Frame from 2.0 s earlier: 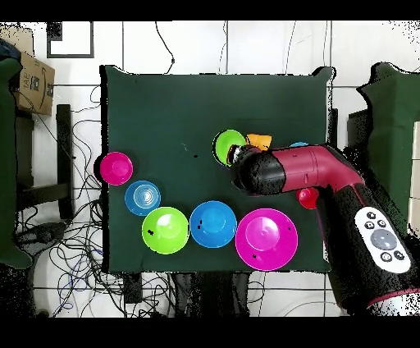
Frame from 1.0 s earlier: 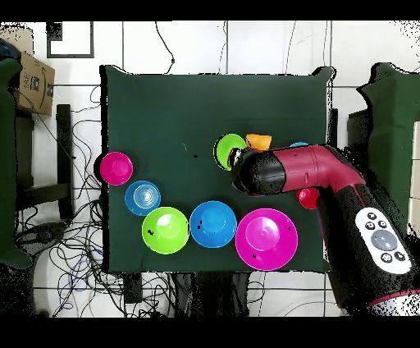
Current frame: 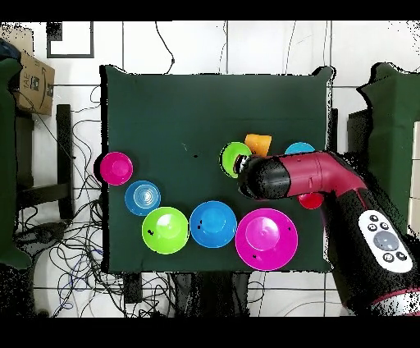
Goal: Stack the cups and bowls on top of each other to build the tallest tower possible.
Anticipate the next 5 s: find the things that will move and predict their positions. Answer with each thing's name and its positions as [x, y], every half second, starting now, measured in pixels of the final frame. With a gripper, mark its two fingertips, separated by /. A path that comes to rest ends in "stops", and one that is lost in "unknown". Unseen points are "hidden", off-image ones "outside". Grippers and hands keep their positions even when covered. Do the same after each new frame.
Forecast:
gripper: [252, 164]/[252, 164] [253, 171]/[253, 171] [251, 172]/[251, 172] [250, 172]/[250, 172] [250, 168]/[250, 168] [246, 162]/[257, 165] [242, 163]/[254, 167] [242, 163]/[254, 166] [244, 161]/[257, 164] [252, 153]/[265, 157] [249, 148]/[263, 152]

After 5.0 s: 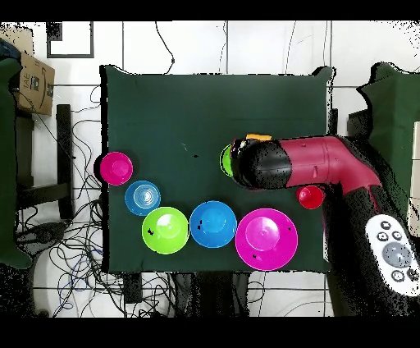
gripper: [242, 146]/[256, 151] [196, 147]/[211, 149] [168, 160]/[182, 162] [157, 170]/[170, 173] [172, 177]/[184, 181] [177, 183]/[189, 187] [166, 177]/[178, 182] [155, 182]/[167, 186] [158, 192]/[170, 196] [169, 195]/[180, 200] [163, 202]/[175, 205]

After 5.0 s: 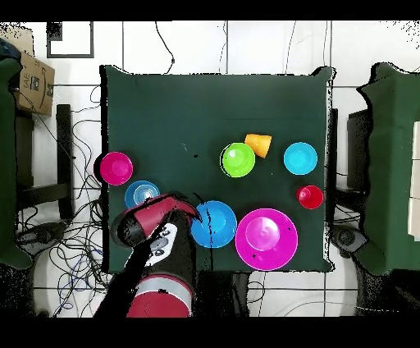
translucent blue bowl: [142, 198] [142, 198] [142, 198] [142, 198] [143, 197] [143, 195] [144, 193] [144, 190] [149, 183] [177, 163] [205, 149]
gripper: [166, 200]/[177, 204] [157, 201]/[169, 205] [149, 197]/[160, 201] [147, 199]/[159, 202] [151, 197]/[162, 201] [152, 195]/[163, 199] [155, 194]/[163, 197] [161, 189]/[161, 189] [165, 183]/[165, 183] [197, 170]/[197, 170] [229, 160]/[229, 160]

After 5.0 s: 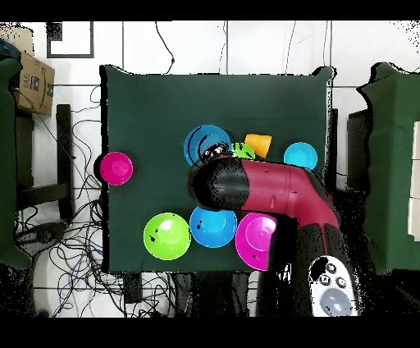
small green bowl: [238, 160] [238, 160] [238, 160] [238, 160] [238, 160] [238, 160] [237, 160] [232, 166] [227, 176] [225, 179] [214, 193]
translucent blue bowl: [207, 148] [222, 141] [236, 154] [232, 172] [227, 176] [224, 176] [226, 181] [226, 186] [226, 183] [225, 178] [223, 170]
gripper: [231, 159]/[231, 159] [246, 150]/[246, 150] [256, 161]/[256, 161] [252, 179]/[252, 179] [245, 180]/[245, 180] [242, 180]/[242, 180] [243, 185]/[243, 185] [243, 190]/[243, 190] [242, 190]/[242, 190] [243, 181]/[243, 181] [243, 172]/[243, 172]

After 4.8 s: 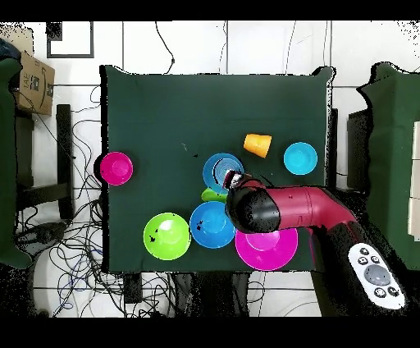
translucent blue bowl: [223, 174] [222, 165] [219, 160] [205, 160] [190, 167] [193, 171] [197, 171] [197, 168] [200, 167] [202, 168] [204, 168]
purple ribbed cup: hidden hidden [219, 171] hidden [221, 171] [226, 172] [229, 173] [230, 174] hidden hidden hidden
gripper: [243, 175]/[243, 175] [243, 168]/[243, 168] [238, 162]/[238, 162] [222, 161]/[222, 161] [204, 166]/[204, 166] [210, 174]/[210, 174] [211, 170]/[211, 170] [213, 168]/[213, 168] [211, 166]/[222, 169] [213, 166]/[224, 169] [218, 167]/[229, 170]

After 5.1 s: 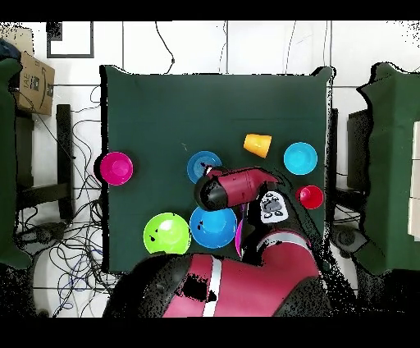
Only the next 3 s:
gripper: [218, 166]/[229, 169] [217, 158]/[229, 161] [218, 147]/[229, 152] [218, 140]/[230, 145] [228, 139]/[240, 145] [226, 141]/[238, 146] [221, 144]/[233, 149]

